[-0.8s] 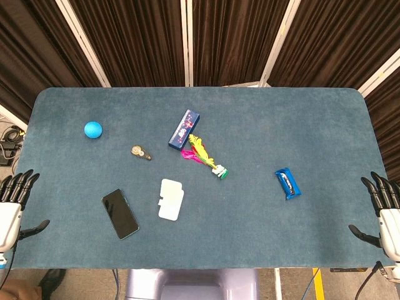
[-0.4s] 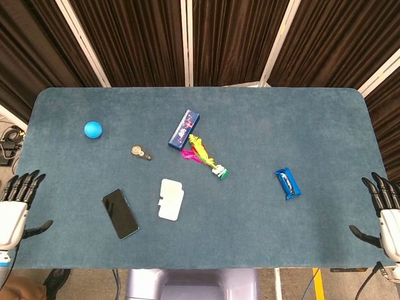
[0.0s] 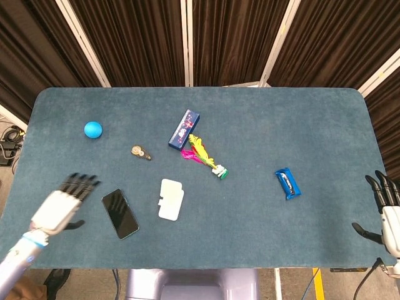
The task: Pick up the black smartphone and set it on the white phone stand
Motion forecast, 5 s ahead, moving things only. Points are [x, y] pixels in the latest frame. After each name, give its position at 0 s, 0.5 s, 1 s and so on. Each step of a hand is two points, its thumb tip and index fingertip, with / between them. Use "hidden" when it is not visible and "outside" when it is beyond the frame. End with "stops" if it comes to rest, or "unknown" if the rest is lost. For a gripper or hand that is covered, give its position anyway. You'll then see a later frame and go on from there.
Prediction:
black smartphone: [121, 214] [121, 214] [120, 214] [120, 209] [129, 187] [149, 176] [165, 178] [169, 180] [170, 183] stops
left robot hand: [84, 222]/[100, 182] [99, 227]/[124, 201] [109, 226]/[135, 210] [112, 216]/[135, 206] [120, 191]/[141, 183] [137, 179]/[158, 170] [153, 180]/[175, 172] [157, 182]/[179, 175] [158, 185]/[180, 178] [160, 187]/[182, 180] [158, 184]/[187, 180]
right robot hand: [352, 224]/[366, 176] [353, 222]/[367, 175] [355, 222]/[368, 174] [356, 222]/[369, 174] [358, 221]/[373, 174] [363, 219]/[380, 173] [366, 219]/[385, 173] [368, 219]/[387, 173] stops

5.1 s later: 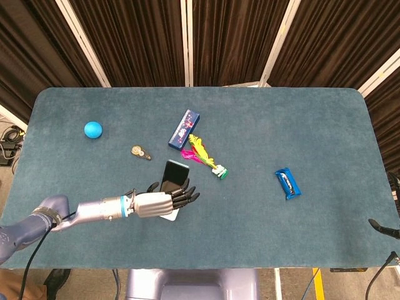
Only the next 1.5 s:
left robot hand: [157, 183]/[189, 179] [156, 181]/[191, 181] [149, 172]/[166, 157] [92, 203]/[89, 164]

